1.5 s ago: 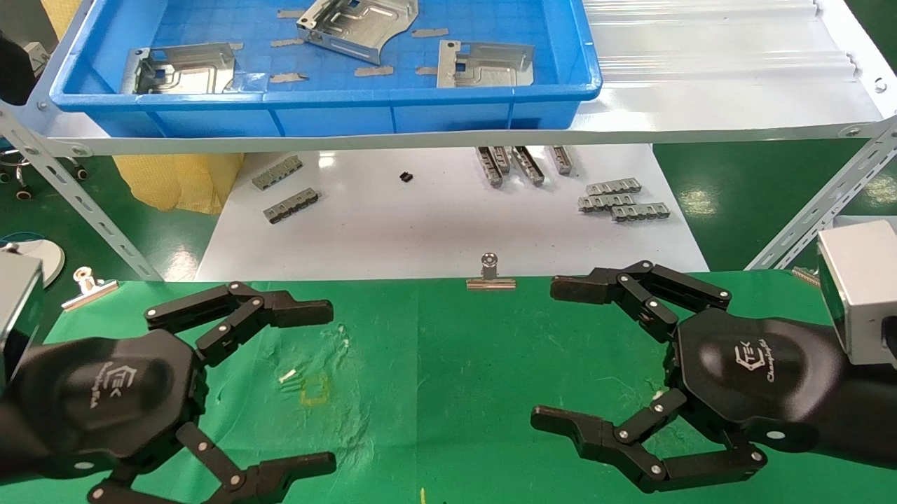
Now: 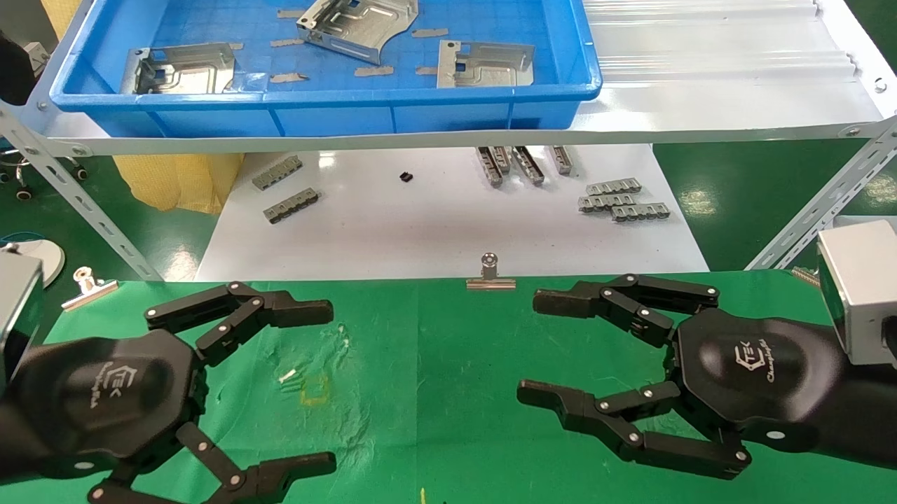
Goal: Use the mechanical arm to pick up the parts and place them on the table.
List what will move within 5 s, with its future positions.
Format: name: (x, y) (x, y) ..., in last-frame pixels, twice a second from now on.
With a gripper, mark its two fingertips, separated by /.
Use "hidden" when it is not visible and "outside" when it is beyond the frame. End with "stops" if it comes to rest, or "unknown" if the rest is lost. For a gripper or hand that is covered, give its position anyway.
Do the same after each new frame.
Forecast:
stamped silver metal bracket: (359, 22) (359, 22) (359, 22) (359, 22) (359, 22) (359, 22) (352, 13) (342, 2) (351, 16) (341, 161) (317, 406)
robot's left gripper: (331, 443)/(328, 319) (331, 442)/(328, 318) (323, 249)/(302, 154) outside outside (350, 4)/outside outside outside outside (322, 138)/(318, 128) (321, 342)/(321, 332)
robot's right gripper: (529, 393)/(538, 297) (520, 363)/(524, 319) (519, 345)/(520, 335) (519, 343)/(520, 337) (519, 344)/(520, 335) (520, 358)/(523, 322) (528, 390)/(536, 299) (539, 411)/(548, 287) stops

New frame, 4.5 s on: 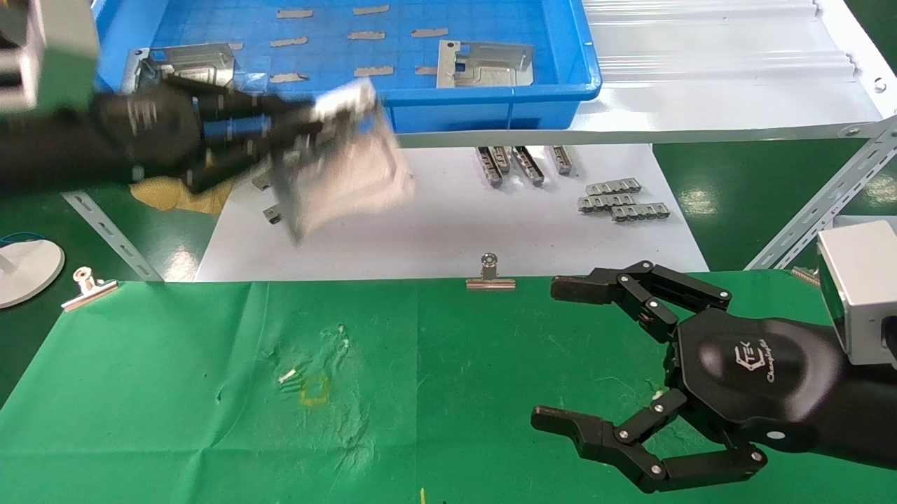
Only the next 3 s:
stamped silver metal bracket: (341, 161) (317, 406) (313, 389) stops
robot's left gripper: (322, 138)/(318, 128) (321, 342)/(321, 332) (318, 351)/(319, 341) (318, 332)/(314, 310) (316, 326)/(303, 281) (315, 318)/(297, 259) (317, 314)/(297, 246)

